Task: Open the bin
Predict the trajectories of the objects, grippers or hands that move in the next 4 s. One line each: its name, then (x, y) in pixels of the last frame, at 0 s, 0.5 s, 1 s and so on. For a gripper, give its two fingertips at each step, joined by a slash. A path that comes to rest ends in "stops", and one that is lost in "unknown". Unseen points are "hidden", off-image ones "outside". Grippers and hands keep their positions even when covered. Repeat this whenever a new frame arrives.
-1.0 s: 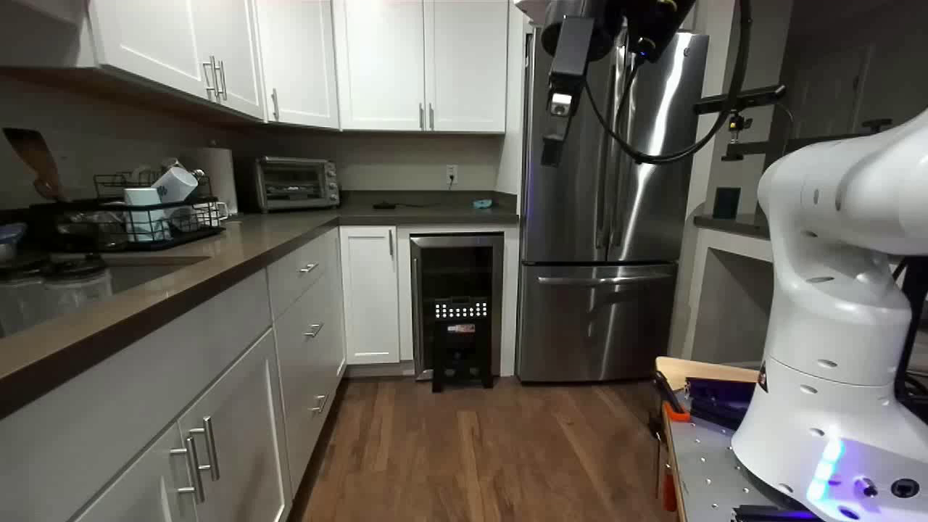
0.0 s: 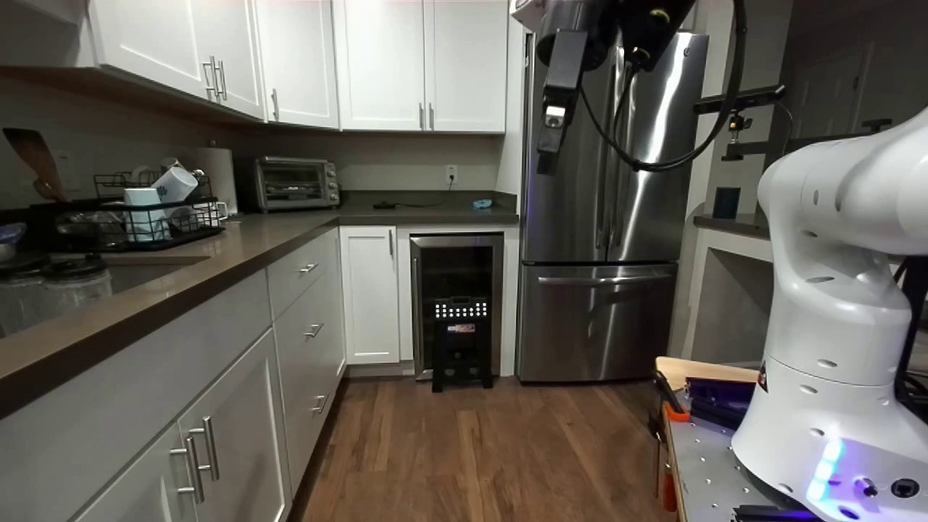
black robot gripper: (542, 174)/(547, 168) (510, 295)/(512, 283) (525, 451)/(523, 437) outside outside outside outside outside outside

